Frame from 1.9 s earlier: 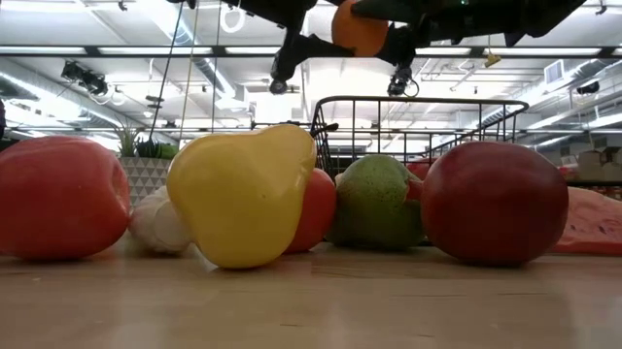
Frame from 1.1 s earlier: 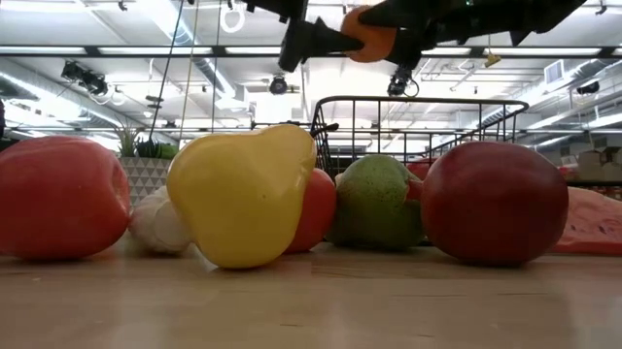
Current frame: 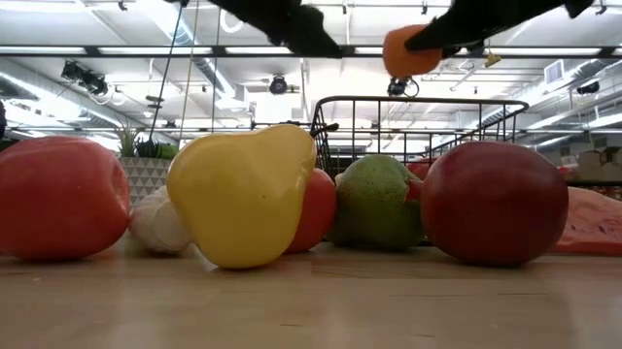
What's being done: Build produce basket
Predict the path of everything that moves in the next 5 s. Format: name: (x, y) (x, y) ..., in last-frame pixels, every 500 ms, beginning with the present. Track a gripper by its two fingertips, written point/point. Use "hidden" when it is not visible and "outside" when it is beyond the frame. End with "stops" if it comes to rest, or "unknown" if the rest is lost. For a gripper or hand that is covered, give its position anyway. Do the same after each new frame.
small orange: (411, 52) (425, 14) hidden hidden (442, 0) hidden hidden hidden hidden hidden (401, 4)
robot's left gripper: (327, 46)/(343, 55) (325, 69)/(339, 75) (324, 74)/(338, 79) stops
robot's right gripper: (407, 47)/(398, 57) (424, 3)/(405, 20) outside outside outside outside outside outside outside outside outside/(382, 2)

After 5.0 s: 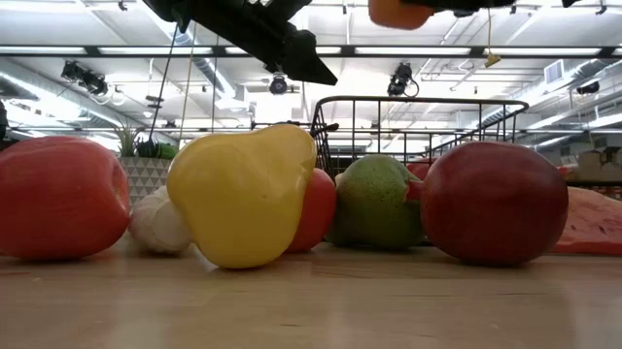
small orange: (401, 4) (397, 16) (394, 31) (394, 52) (396, 68) (393, 62) (392, 66) (389, 60) (389, 42) hidden hidden
robot's right gripper: outside/(382, 2) (397, 17)/(380, 13) (385, 33)/(384, 32) (379, 58)/(393, 76) (379, 58)/(397, 85) (376, 43)/(387, 78) (378, 51)/(388, 80) (374, 49)/(388, 82) (381, 1)/(377, 43) (379, 2)/(383, 56) outside

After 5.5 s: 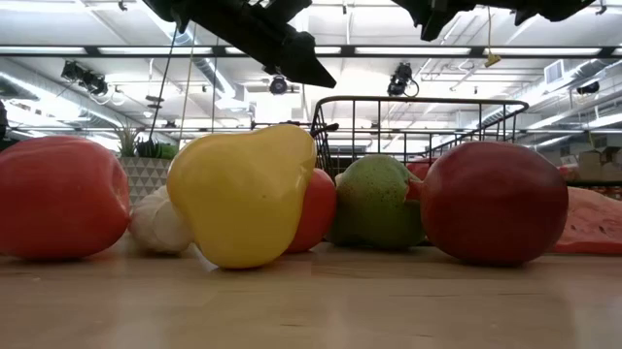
robot's right gripper: outside outside outside outside outside outside outside outside outside outside outside/(420, 44)

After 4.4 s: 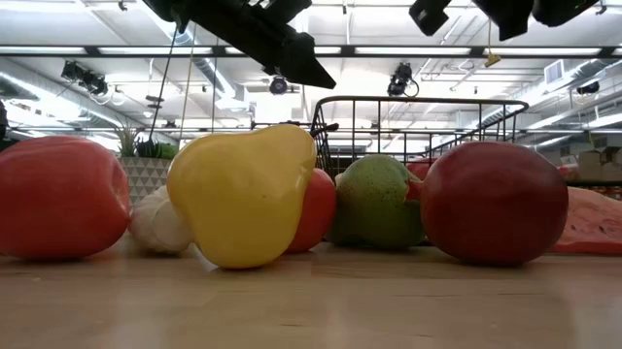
small orange: hidden (451, 21) (464, 37) (471, 45) (472, 41) (467, 39) (437, 49) (386, 43) (386, 57) (387, 65) hidden
robot's right gripper: outside outside/(413, 33) outside/(428, 56) (486, 33)/(444, 82) (496, 14)/(448, 63) (488, 16)/(439, 64) (446, 63)/(411, 83) (372, 16)/(361, 44) (374, 29)/(363, 54) (394, 91)/(387, 106) (412, 151)/(405, 155)

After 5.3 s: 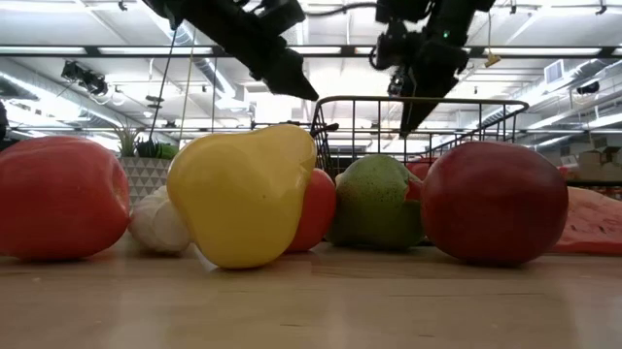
robot's left gripper: (306, 89)/(318, 99) (285, 80)/(291, 83) (205, 131)/(190, 120) (117, 147)/(114, 134) (94, 143)/(119, 139) (63, 154)/(105, 145) (53, 165)/(105, 161) (63, 186)/(108, 194) (55, 221)/(95, 227) (77, 216)/(102, 219) (131, 139)/(142, 138)
robot's right gripper: (410, 128)/(402, 136) (413, 88)/(405, 103) (397, 51)/(391, 68) (382, 41)/(377, 51) (366, 37)/(369, 40) (362, 22)/(363, 26) (361, 17)/(362, 23) (362, 15)/(361, 22) (362, 11)/(360, 18) (362, 12)/(361, 19) (367, 33)/(367, 40)

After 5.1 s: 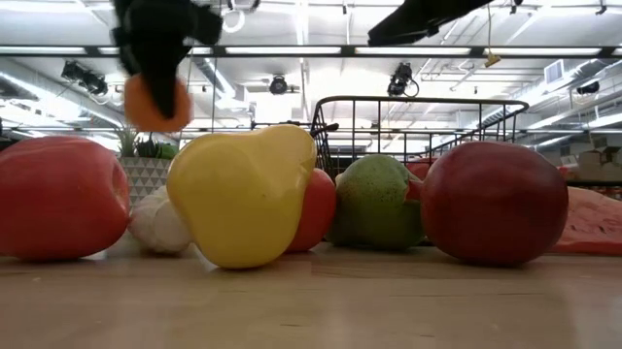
small orange: (157, 103) (252, 47) (284, 29) (311, 43) (348, 47) (373, 32) (386, 13) hidden (362, 0) stops
robot's left gripper: (161, 121)/(169, 119) (272, 52)/(258, 68) (318, 17)/(296, 47) (337, 32)/(306, 66) (376, 50)/(349, 84) outside/(395, 31) outside/(398, 26) outside outside (372, 12)/outside outside
robot's right gripper: (370, 35)/(369, 44) (394, 50)/(388, 66) (420, 65)/(416, 86) (440, 65)/(433, 89) (453, 56)/(444, 84) stops

